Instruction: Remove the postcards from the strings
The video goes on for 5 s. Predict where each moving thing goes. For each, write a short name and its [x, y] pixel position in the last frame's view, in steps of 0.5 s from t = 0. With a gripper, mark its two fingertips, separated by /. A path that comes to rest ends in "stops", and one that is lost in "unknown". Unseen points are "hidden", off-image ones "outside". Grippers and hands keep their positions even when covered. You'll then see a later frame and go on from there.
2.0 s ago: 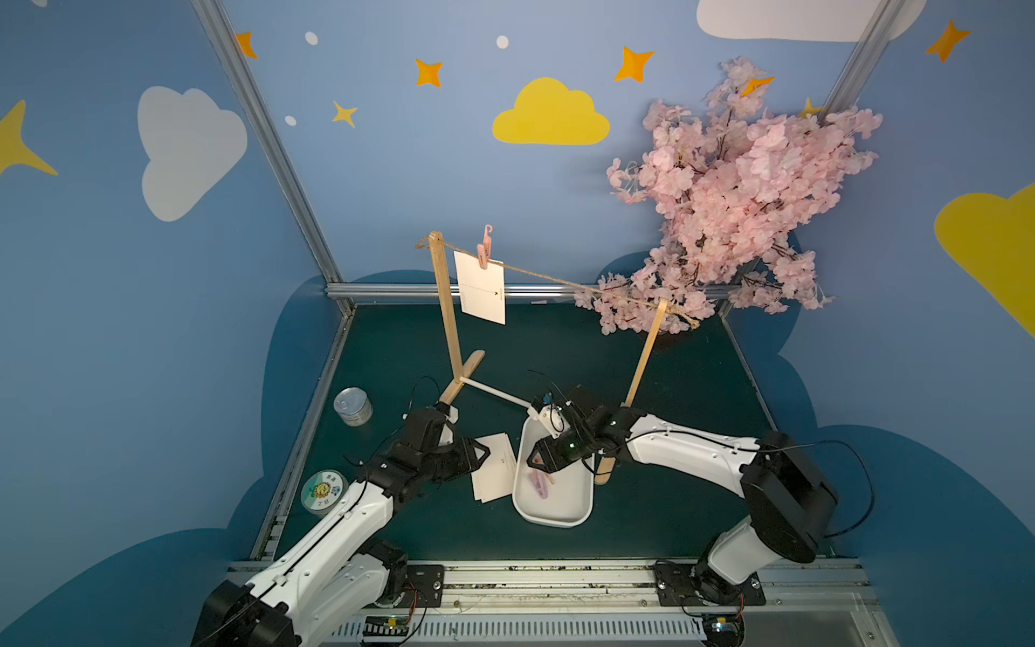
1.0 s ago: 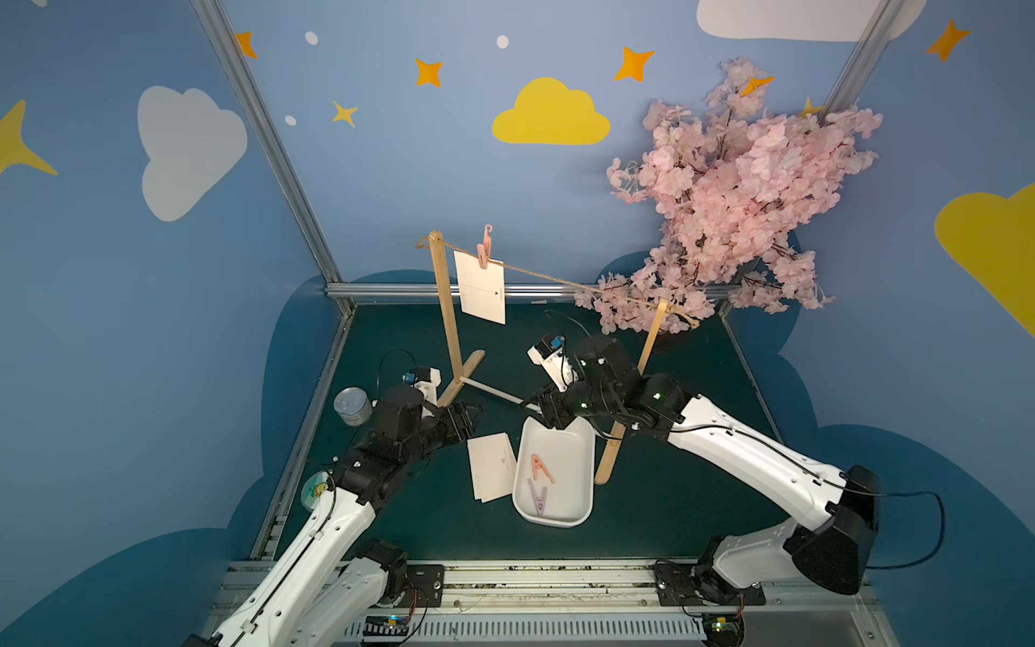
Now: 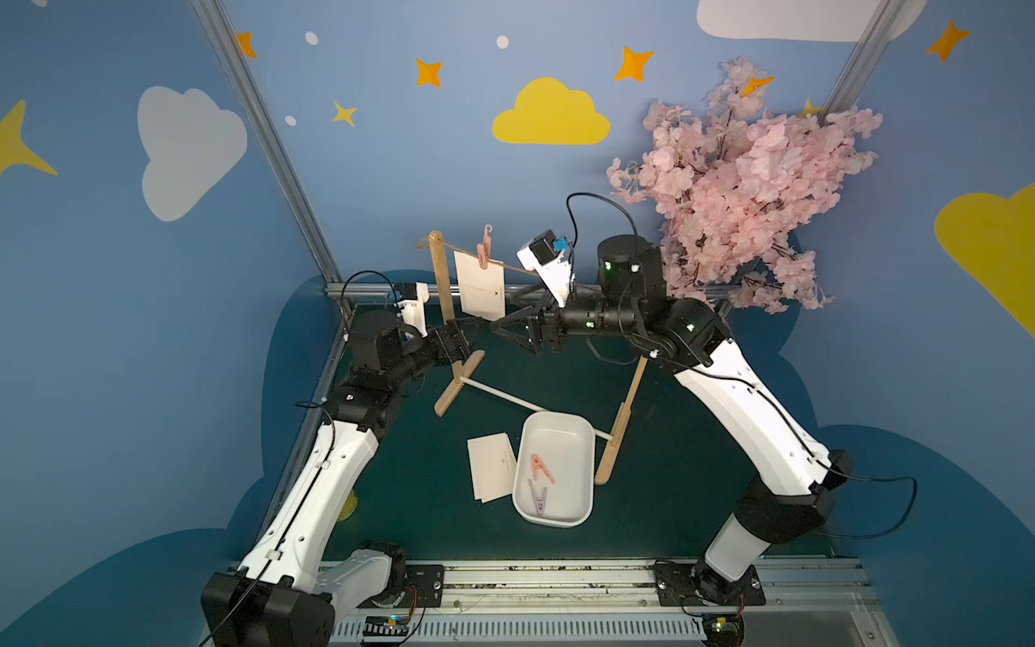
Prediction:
left gripper: [477, 327]/[467, 322] [484, 295]/[474, 293] [485, 283]/[477, 282] [490, 281]/[482, 279] [494, 279]/[488, 278] [497, 287]/[491, 285] [500, 294]/[494, 291] stops
right gripper: [490, 327]/[509, 299] [492, 308]/[510, 280] [497, 296]/[514, 269] [499, 291]/[514, 266] [501, 288]/[515, 262] [500, 287]/[515, 262] [500, 286]/[514, 262] [500, 286]/[514, 262] [500, 280]/[515, 255] [499, 252]/[515, 227] [482, 243]/[501, 223]

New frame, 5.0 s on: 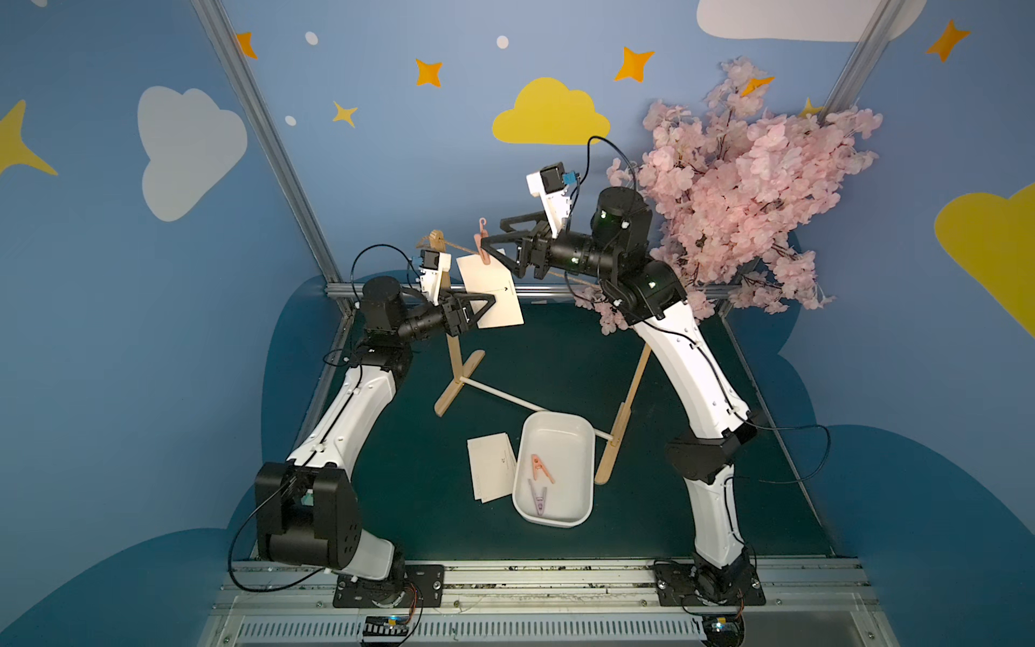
right gripper: [482, 243]/[501, 223] [471, 241]/[492, 220] [471, 243]/[493, 223] [469, 246]/[492, 225] [468, 242]/[492, 223] [469, 240]/[491, 219] [466, 248]/[487, 225] [464, 254]/[485, 232] stops

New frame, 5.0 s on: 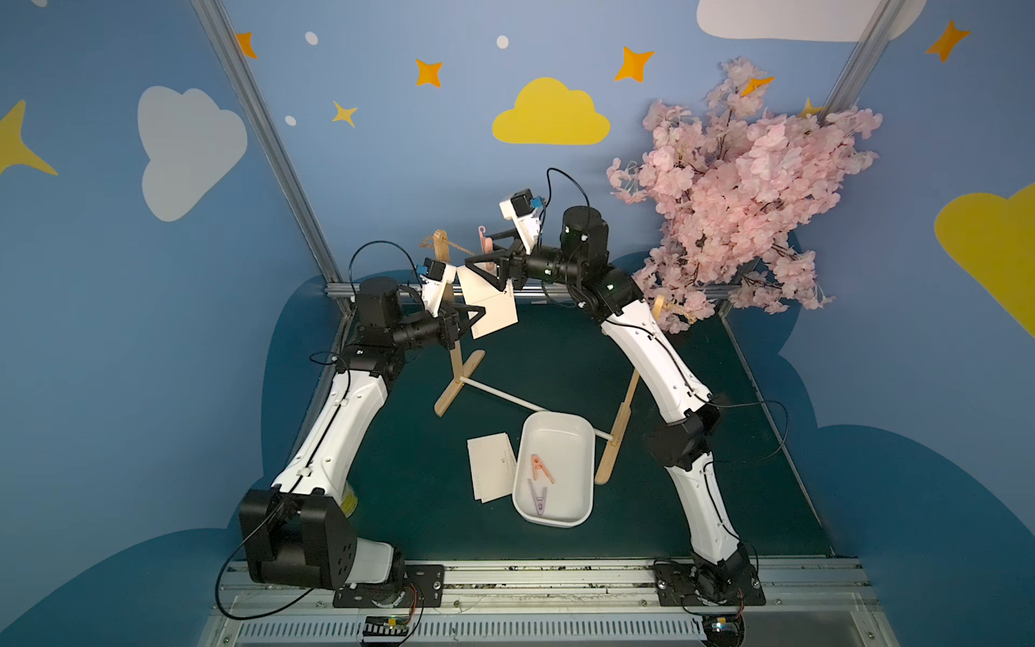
cream postcard: [488, 301] [488, 299] [488, 300] [488, 301] [489, 302] [490, 303] [487, 309] [482, 313] [474, 336] [470, 376] [477, 421]
pink clothespin: [487, 249] [488, 248] [487, 249] [486, 251] [486, 253] [487, 253] [490, 249] [499, 241] [523, 266] [553, 376] [553, 454]
left gripper: [485, 309]/[484, 307] [485, 307]/[484, 306] [485, 309]/[484, 308] [485, 311]/[484, 310] [486, 313]/[484, 311] [487, 315]/[485, 313] [486, 323]/[485, 321] [482, 329]/[481, 327] [476, 352]/[474, 351] [472, 393]/[470, 391] [480, 439]/[478, 437]
right gripper: [464, 260]/[485, 238] [466, 262]/[487, 239] [469, 260]/[486, 242] [472, 258]/[484, 246] [475, 256]/[482, 249] [477, 252]/[484, 247] [479, 247]/[487, 242] [489, 238]/[497, 233] [512, 264]/[521, 258] [542, 374]/[551, 368] [543, 449]/[551, 444]

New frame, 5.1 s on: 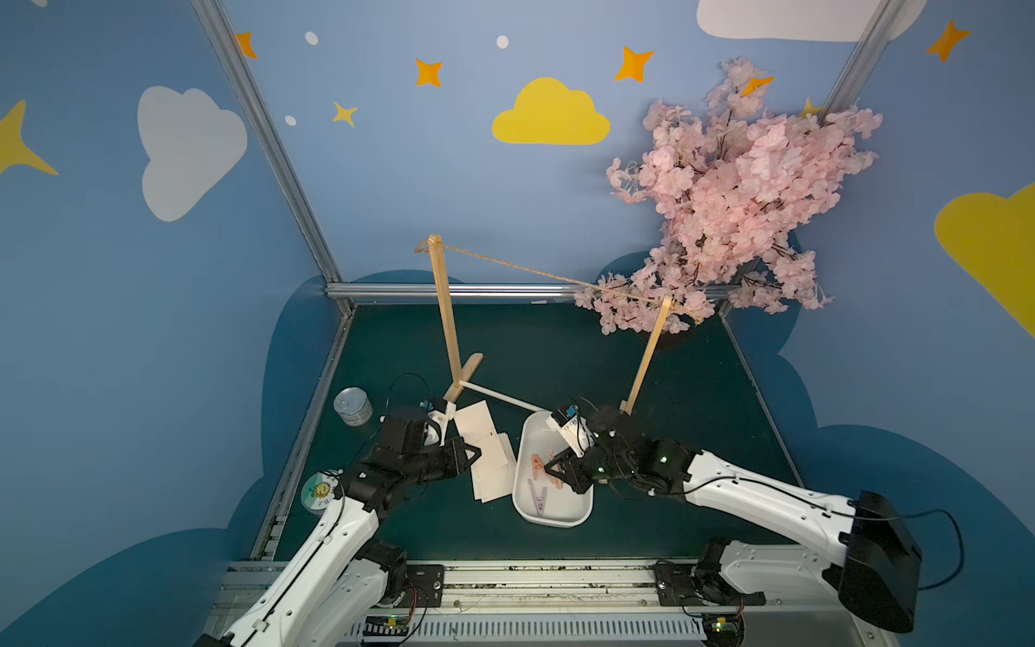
cream postcard: [479, 433] [490, 456] [494, 464] stops
pink clothespin: [553, 476] [540, 484] stops
left gripper: [482, 451]/[480, 450] [490, 466]/[488, 463] [495, 457]/[488, 450] [487, 438]/[480, 430] [481, 422]/[473, 415] [462, 409]/[451, 401] [435, 410]/[421, 402] [440, 409]/[425, 403] stops
right gripper: [543, 469]/[551, 464] [537, 487]/[543, 479] [540, 482]/[547, 470] [561, 464]/[569, 455] [627, 463]/[632, 446] [655, 438]/[662, 417] [664, 417]/[674, 397] [666, 412]/[675, 394] [661, 408]/[671, 391] stops

